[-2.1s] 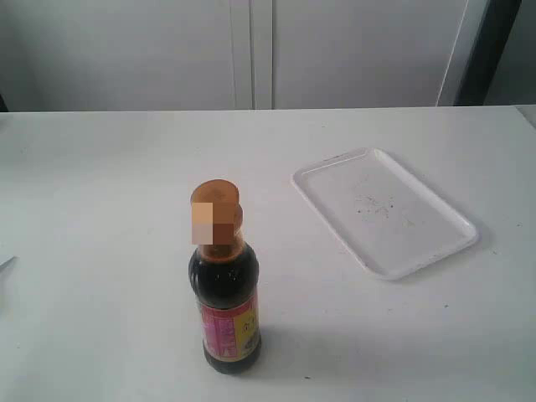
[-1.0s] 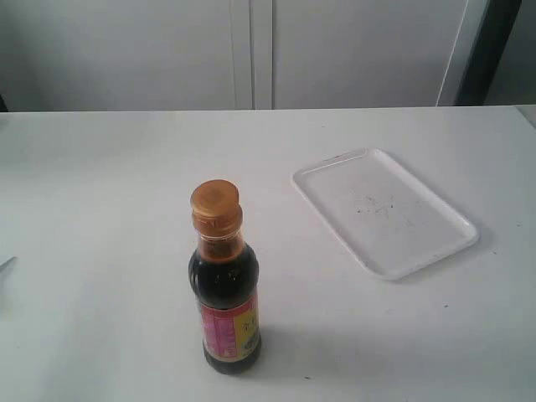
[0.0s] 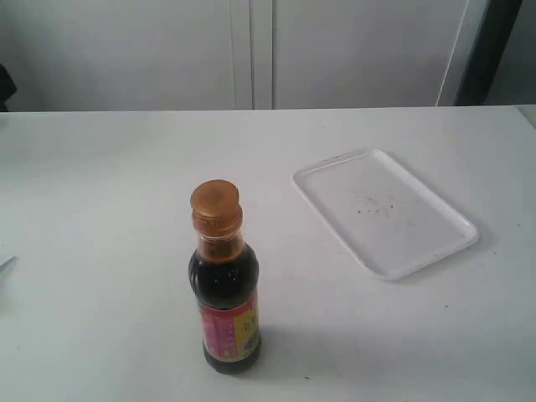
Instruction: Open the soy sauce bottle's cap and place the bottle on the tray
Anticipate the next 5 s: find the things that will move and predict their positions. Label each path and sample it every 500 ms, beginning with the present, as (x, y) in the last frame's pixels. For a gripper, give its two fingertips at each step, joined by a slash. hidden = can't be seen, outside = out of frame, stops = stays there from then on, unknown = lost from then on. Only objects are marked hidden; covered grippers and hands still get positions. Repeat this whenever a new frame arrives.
dark soy sauce bottle with orange cap: (224, 281) (224, 281) (224, 281) (224, 281) (224, 281) (224, 281) (224, 281) (224, 280) (225, 279) (228, 280) (233, 287)
robot's left gripper: (13, 75)/(15, 76) (71, 82)/(74, 84) (160, 98)/(179, 115) (220, 115)/(270, 176) (222, 132)/(272, 195) (211, 165)/(260, 226) (226, 202)/(271, 261) (233, 250)/(275, 303) (240, 265)/(268, 304) (246, 272)/(270, 319) (255, 278)/(274, 334)

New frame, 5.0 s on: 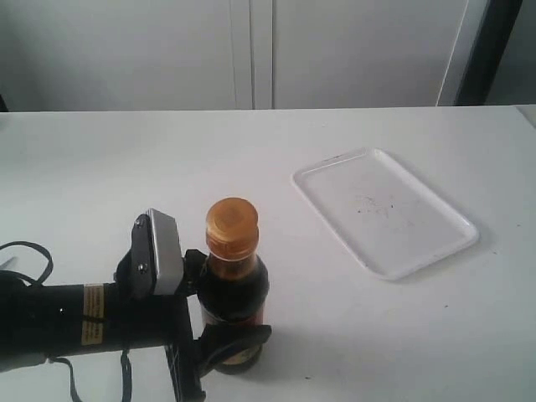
robot's right gripper: outside outside outside outside (529, 38)/(529, 38) (435, 77)/(435, 77) (398, 99)/(398, 99) (347, 144)/(347, 144) (295, 171)/(296, 171) (254, 184)/(254, 184) (248, 186)/(248, 186)

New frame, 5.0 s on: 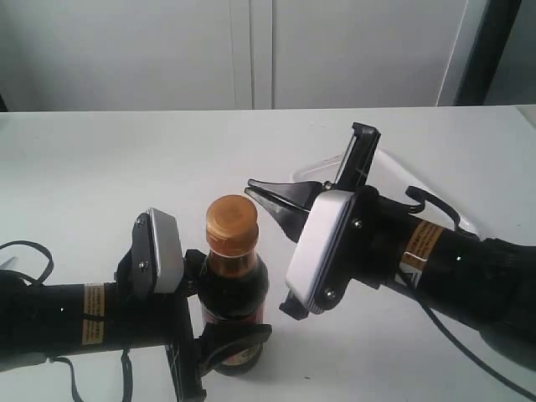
dark soy sauce bottle with orange cap: (233, 286) (233, 286) (233, 286) (233, 286) (232, 288) (232, 288) (232, 287) (229, 275) (226, 229) (257, 165) (312, 135)
robot's left gripper: (254, 278)/(274, 333) (254, 278)/(274, 333) (254, 277)/(274, 332) (254, 277)/(274, 331) (254, 277)/(274, 331) (254, 276)/(274, 330) (253, 276)/(274, 330) (249, 270)/(273, 317) (236, 216)/(267, 256) (268, 158)/(304, 190) (323, 124)/(360, 154)
robot's right gripper: (248, 186)/(248, 186) (232, 183)/(232, 183) (226, 189)/(227, 188) (217, 181)/(217, 180) (247, 137)/(247, 137) (306, 146)/(306, 146) (411, 164)/(411, 164) outside (518, 167)/(518, 167) (515, 167)/(515, 167) (509, 169)/(509, 169)

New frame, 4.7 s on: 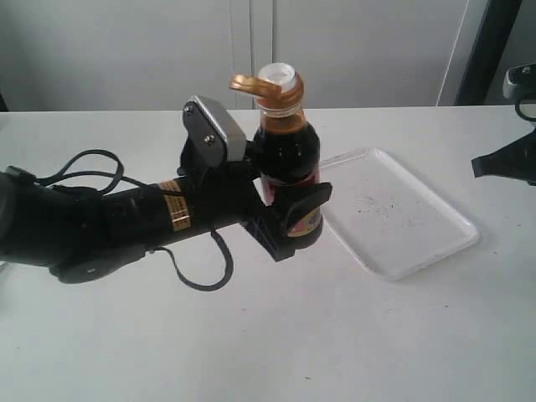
dark soy sauce bottle with orange cap: (289, 158) (327, 120) (342, 131) (358, 141) (372, 150) stops
robot's left gripper: (299, 149)/(335, 183) (334, 112)/(372, 139) (345, 126)/(382, 145) (375, 132)/(413, 152) (373, 144)/(410, 162) (373, 145)/(409, 163) (374, 128)/(428, 155) (381, 96)/(439, 123) (392, 58)/(455, 88) (396, 19)/(465, 46) outside
robot's right gripper: (511, 171)/(511, 171) (505, 177)/(505, 177) (504, 164)/(504, 164) (503, 157)/(503, 157) (503, 155)/(503, 155) (503, 153)/(503, 153) stops

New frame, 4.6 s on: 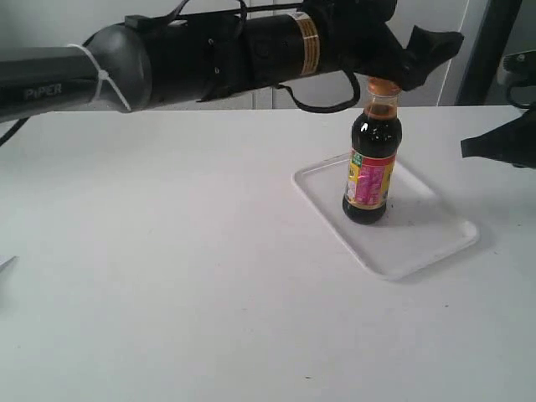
robot's left gripper: (400, 10)/(466, 36) outside outside outside outside outside outside/(2, 35) outside/(0, 56) outside outside outside
robot's right gripper: (501, 151)/(501, 151) (500, 152)/(500, 152) (500, 152)/(500, 152) (500, 152)/(500, 152) (500, 153)/(500, 153) (500, 153)/(500, 153) (502, 156)/(502, 156) (515, 140)/(515, 140) (510, 115)/(510, 115) outside outside

